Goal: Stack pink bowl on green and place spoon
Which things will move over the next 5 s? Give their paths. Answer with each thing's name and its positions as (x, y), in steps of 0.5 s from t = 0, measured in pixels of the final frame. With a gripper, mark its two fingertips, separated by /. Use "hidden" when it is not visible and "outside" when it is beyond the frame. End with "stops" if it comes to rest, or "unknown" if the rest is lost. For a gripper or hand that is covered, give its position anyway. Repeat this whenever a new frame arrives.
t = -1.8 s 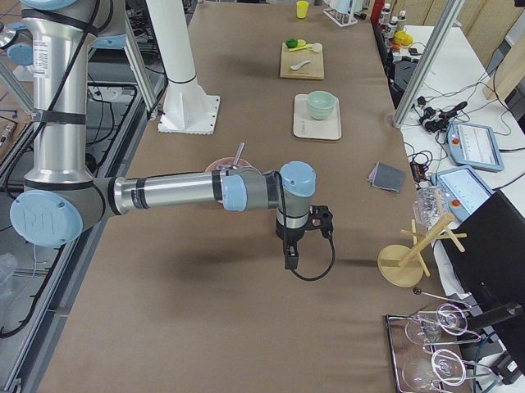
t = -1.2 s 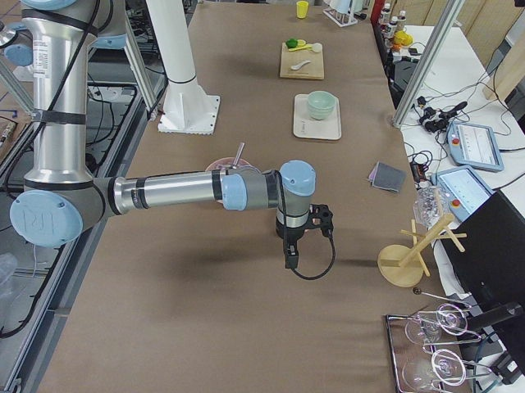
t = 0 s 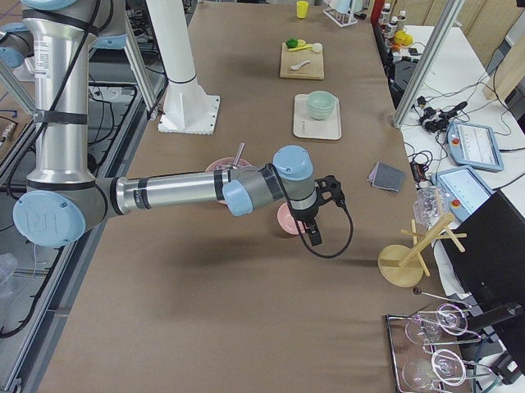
small pink bowl: (296, 219) (296, 219) (296, 219) (296, 219) (296, 219) (296, 214) (307, 180) (320, 137) (324, 107) (322, 91) (322, 95)
robot's right gripper: (304, 220)/(314, 244) (301, 205)/(308, 230) (294, 207)/(298, 230) (296, 219)/(298, 241) (295, 227)/(296, 236) (297, 228)/(297, 229) (313, 204)/(313, 204) (328, 157)/(328, 158) (325, 114)/(325, 115) (322, 100)/(322, 100) (322, 102)/(322, 103)

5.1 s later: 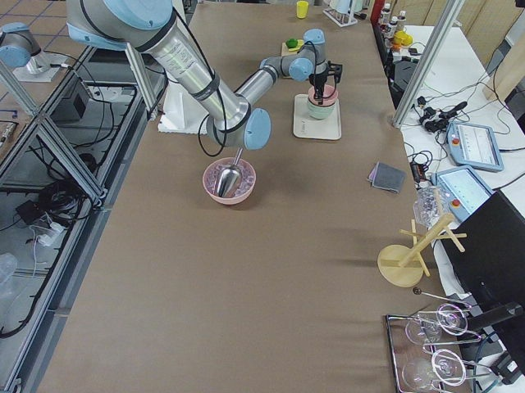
robot's left gripper: outside outside outside outside outside (306, 5)/(307, 11) (305, 27)/(310, 33) (299, 47)/(307, 53) (302, 60)/(310, 66) stops
robot's right gripper: (321, 104)/(321, 104) (320, 107)/(320, 107) (319, 107)/(319, 108) (321, 104)/(319, 111) (328, 111)/(325, 124) (334, 135)/(336, 150) (338, 173)/(343, 193) (322, 213)/(327, 237) (309, 237)/(315, 263) stops

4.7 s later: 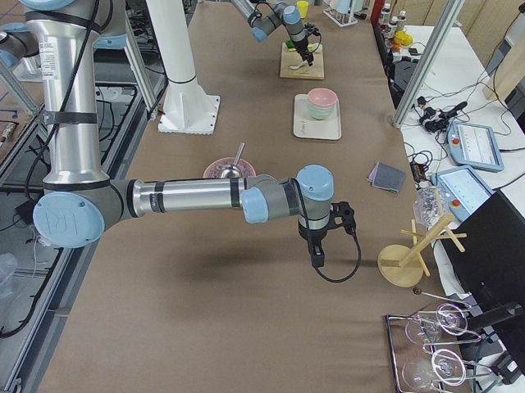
white spoon: (300, 65) (300, 65) (300, 65) (306, 68) (314, 72) (318, 81) (321, 90) (323, 95) stops
robot's left gripper: (303, 63)/(309, 68) (302, 65)/(307, 69) (304, 67)/(305, 68) (306, 67)/(307, 68) (316, 71)/(317, 72) (332, 84)/(335, 84) (329, 92)/(331, 93) (327, 94)/(330, 95) (324, 92)/(332, 96) (318, 81)/(325, 91) (319, 45)/(318, 56)
robot's right gripper: (309, 238)/(316, 264) (309, 238)/(316, 264) (309, 238)/(316, 264) (306, 241)/(313, 267) (297, 251)/(301, 278) (289, 259)/(293, 287) (288, 261)/(292, 289) (289, 261)/(292, 289) (289, 261)/(293, 289) (288, 262)/(292, 291) (286, 266)/(291, 295)

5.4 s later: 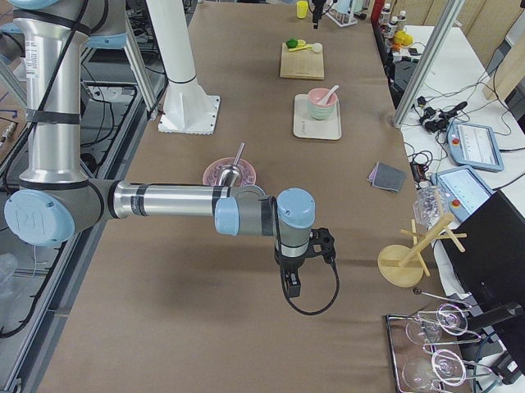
robot's left gripper: (317, 23)/(313, 32) (306, 0)/(302, 7) outside outside outside stops
robot's right gripper: (285, 264)/(290, 293) (281, 257)/(286, 286) (279, 259)/(284, 288) (279, 259)/(284, 288) (279, 259)/(284, 289) (279, 260)/(284, 289) (278, 261)/(283, 290) (277, 262)/(281, 292) (274, 262)/(278, 291) stops

